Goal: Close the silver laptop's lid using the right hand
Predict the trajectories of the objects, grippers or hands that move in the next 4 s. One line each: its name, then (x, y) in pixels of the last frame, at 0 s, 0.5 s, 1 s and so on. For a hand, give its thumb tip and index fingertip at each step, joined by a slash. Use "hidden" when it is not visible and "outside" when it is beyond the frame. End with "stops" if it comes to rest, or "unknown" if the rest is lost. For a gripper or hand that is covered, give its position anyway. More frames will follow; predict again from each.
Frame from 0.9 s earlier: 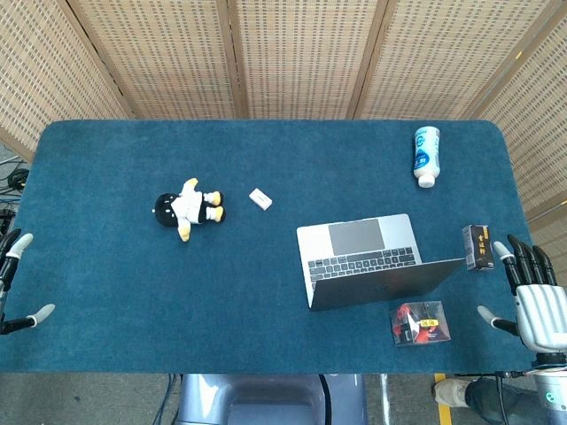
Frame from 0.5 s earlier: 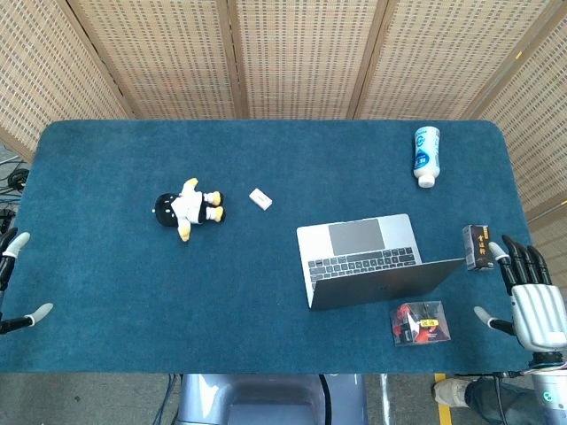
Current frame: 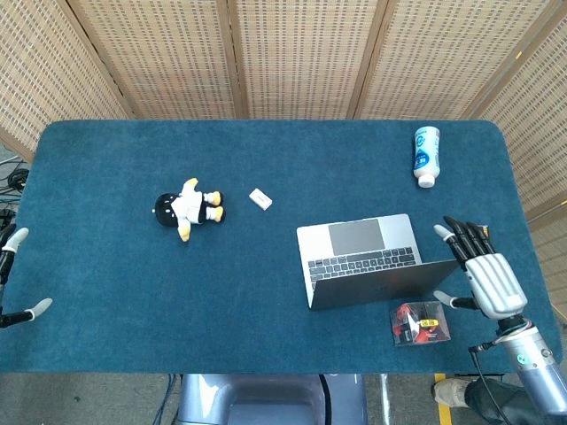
left robot hand: (51, 300)/(27, 229) (51, 297)/(27, 227) (50, 296)/(26, 226) (49, 294)/(24, 224) (49, 291)/(24, 222) stops
right robot hand: (435, 293)/(436, 227) (413, 280)/(404, 215) (404, 267)/(395, 204) (394, 254)/(384, 192) (383, 243)/(374, 185) (378, 239)/(369, 185) (378, 240)/(369, 188) (382, 238)/(371, 185) (387, 233)/(374, 177)

